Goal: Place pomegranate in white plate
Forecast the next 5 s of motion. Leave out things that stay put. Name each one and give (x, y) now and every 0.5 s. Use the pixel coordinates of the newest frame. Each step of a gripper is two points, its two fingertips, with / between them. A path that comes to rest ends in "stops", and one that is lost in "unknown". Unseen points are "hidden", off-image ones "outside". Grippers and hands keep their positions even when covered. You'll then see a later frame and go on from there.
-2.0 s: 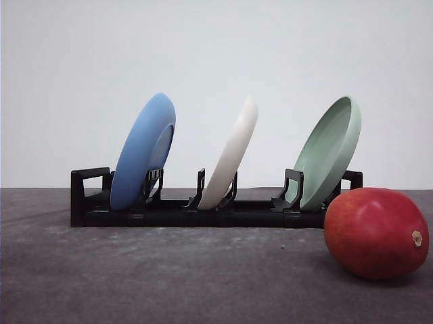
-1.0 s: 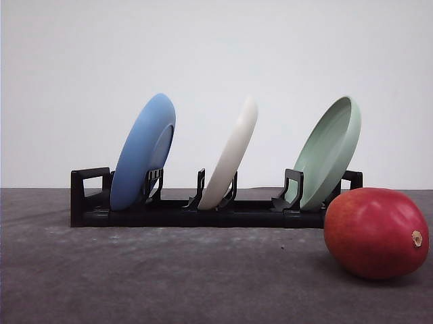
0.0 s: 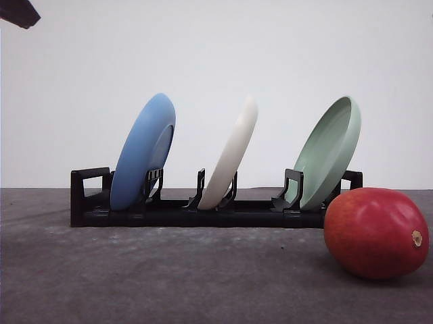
white plate: (230, 153) (230, 153) (230, 153) (230, 153) (230, 153) (230, 153) (225, 151) (220, 104) (217, 51) (177, 43) (157, 116)
robot's left gripper: (30, 16)/(37, 10) outside (182, 10)/(198, 2) (227, 96)/(247, 95) (243, 148)/(264, 150) (255, 145)/(255, 145) (253, 128)/(253, 128) (243, 68)/(243, 68) outside outside (164, 65)/(164, 65)
robot's right gripper: (424, 16)/outside (419, 12)/outside outside outside stops

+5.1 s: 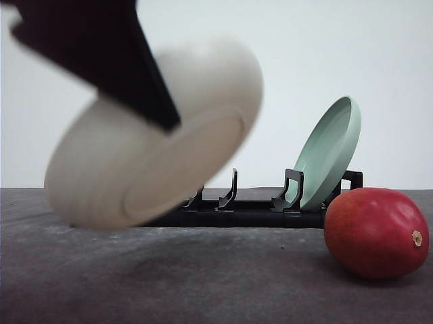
white plate: (155, 134) (171, 207) (180, 235) (183, 257) stops
red pomegranate: (376, 233) (376, 233) (376, 233) (376, 233) (376, 233) (376, 233) (376, 233) (376, 233) (376, 233) (378, 233) (364, 220)
robot's left gripper: (166, 107)/(167, 107) (179, 226)/(179, 227) (177, 234)/(172, 256) (185, 228)/(181, 265) (149, 128)/(169, 120) (46, 45)/(67, 33) outside outside stops
robot's right gripper: outside outside outside outside outside outside (418, 10)/outside (402, 92)/outside (346, 179)/(404, 189) (327, 230)/(387, 235) (336, 234)/(387, 240)

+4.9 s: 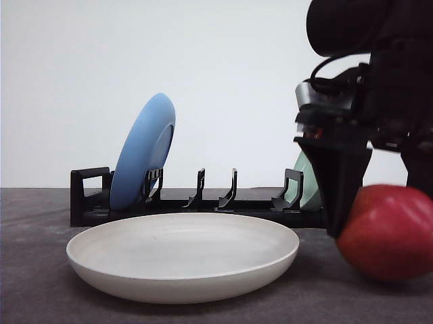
red pomegranate: (388, 232) (270, 169) (214, 196) (197, 223) (189, 224) (185, 224) (187, 223) (185, 223) stops
robot's right gripper: (338, 246)/(389, 252) (235, 172)/(276, 186) (161, 203)/(204, 215) (141, 218)/(201, 231) (183, 127)/(234, 144) (322, 132)/(372, 153) (398, 166)/(417, 173) (405, 168)/(409, 170) stops

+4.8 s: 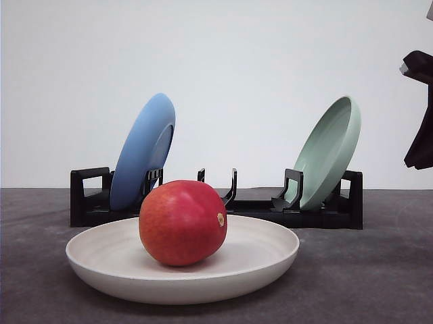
robot's right gripper: (405, 168)/(409, 170) (405, 168)/(409, 169) (405, 168)/(409, 169) outside outside outside stops

